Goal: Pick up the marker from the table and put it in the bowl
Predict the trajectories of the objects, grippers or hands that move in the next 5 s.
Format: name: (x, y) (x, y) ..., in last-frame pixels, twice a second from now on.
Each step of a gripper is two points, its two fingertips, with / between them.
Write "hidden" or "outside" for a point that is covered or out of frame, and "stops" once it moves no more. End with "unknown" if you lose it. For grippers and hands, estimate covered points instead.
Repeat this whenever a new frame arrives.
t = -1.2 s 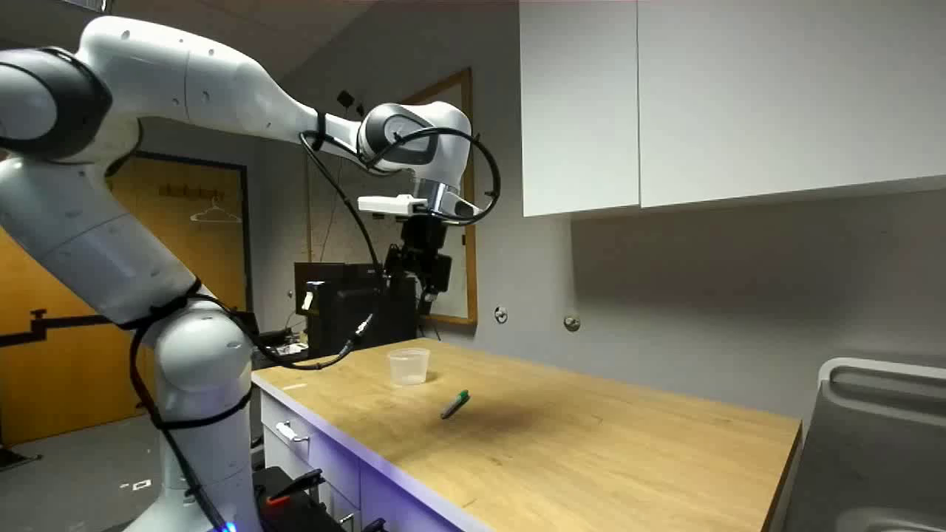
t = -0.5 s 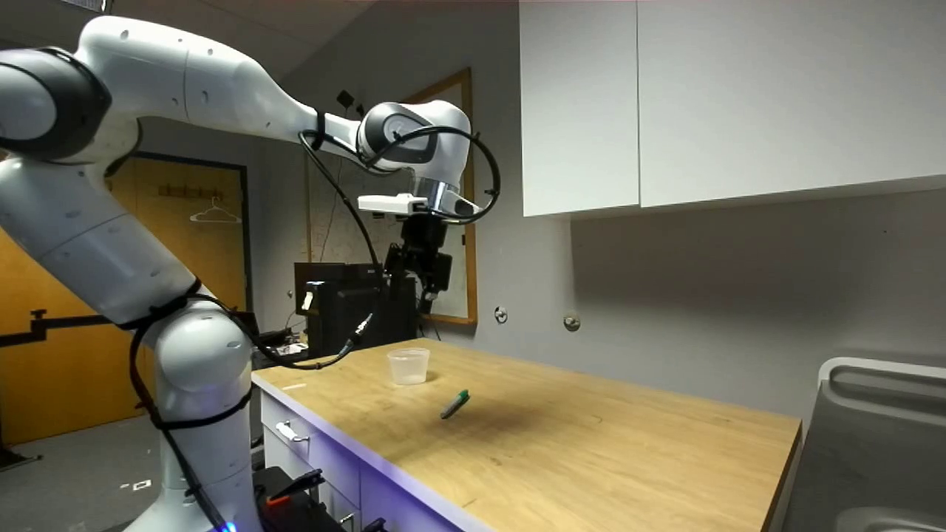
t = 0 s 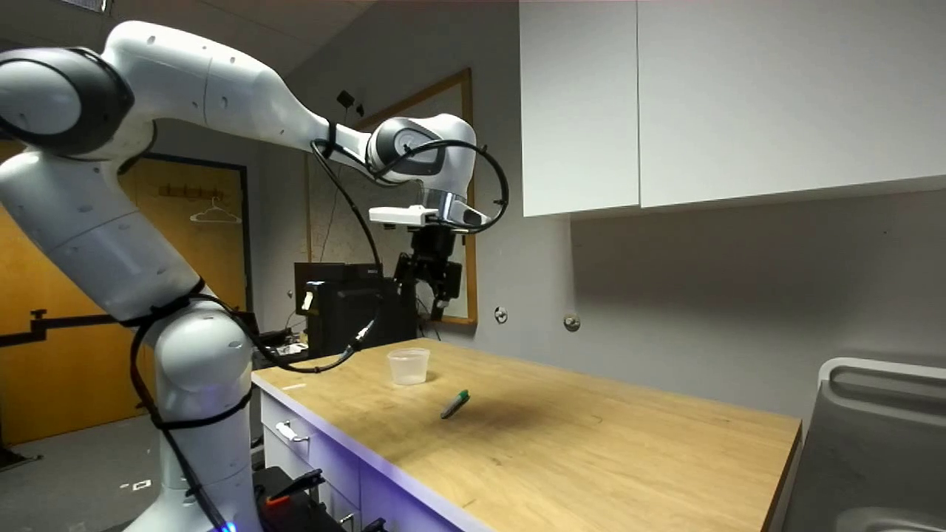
green-capped marker: (455, 403) (455, 403) (455, 403) (455, 403) (455, 403) (459, 403) (464, 393) (465, 368) (453, 327) (433, 316) (418, 322)
gripper: (435, 321)/(404, 310) (452, 340)/(417, 333) (459, 360)/(424, 355) (470, 385)/(434, 377) (473, 405)/(437, 395) (470, 408)/(451, 402) (468, 401)/(461, 399) (473, 369)/(467, 368) (458, 323)/(453, 322) (438, 312)/(434, 311) (417, 323)/(413, 322)

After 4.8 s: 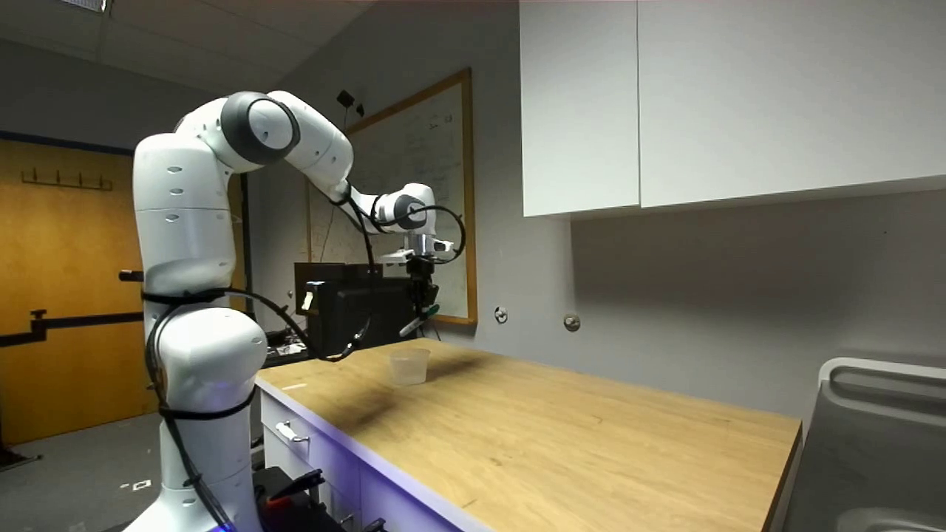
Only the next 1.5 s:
green-capped marker: (420, 319) (415, 327) (416, 334) (421, 342)
gripper: (424, 318)/(420, 317) (415, 328)/(411, 328) (425, 327)/(421, 326) (426, 338)/(422, 337)

